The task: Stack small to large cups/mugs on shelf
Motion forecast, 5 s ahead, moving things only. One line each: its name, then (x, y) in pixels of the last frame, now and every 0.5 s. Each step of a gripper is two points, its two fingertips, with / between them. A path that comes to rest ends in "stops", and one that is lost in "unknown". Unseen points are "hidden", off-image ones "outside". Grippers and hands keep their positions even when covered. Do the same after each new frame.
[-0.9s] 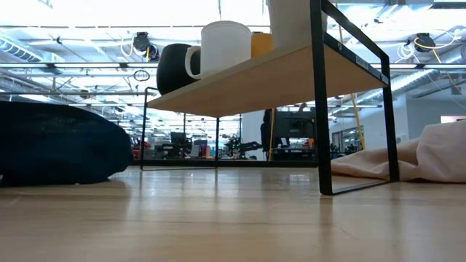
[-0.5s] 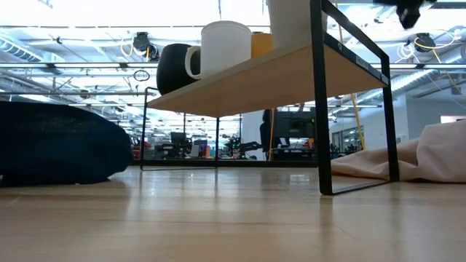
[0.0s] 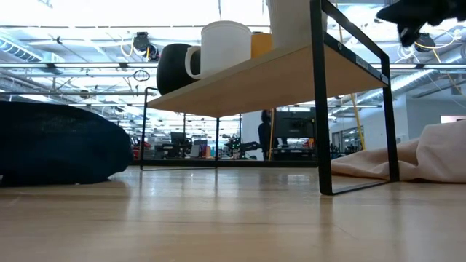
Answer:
robot's left gripper: outside (137, 0)/(137, 0) (142, 40)/(142, 40) (144, 82)/(144, 82) (152, 57)/(152, 57) (132, 124)/(132, 124) (130, 130)/(130, 130) (120, 128)/(120, 127) (102, 100)/(100, 97) (114, 65)/(112, 62) (115, 66)/(113, 64)
robot's right gripper: (373, 21)/(373, 21) (360, 63)/(360, 63) (351, 93)/(351, 93) (349, 106)/(349, 106) (347, 98)/(347, 98) (346, 97)/(346, 97) (346, 96)/(346, 96) (346, 96)/(346, 96) (346, 95)/(346, 95) stops

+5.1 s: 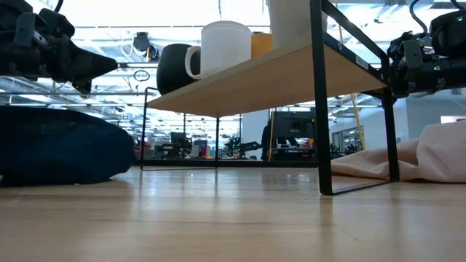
robot's right gripper: (346, 92)/(346, 92) (346, 92)/(346, 92) (351, 82)/(351, 82) (361, 86)/(361, 86) (366, 83)/(366, 83) stops

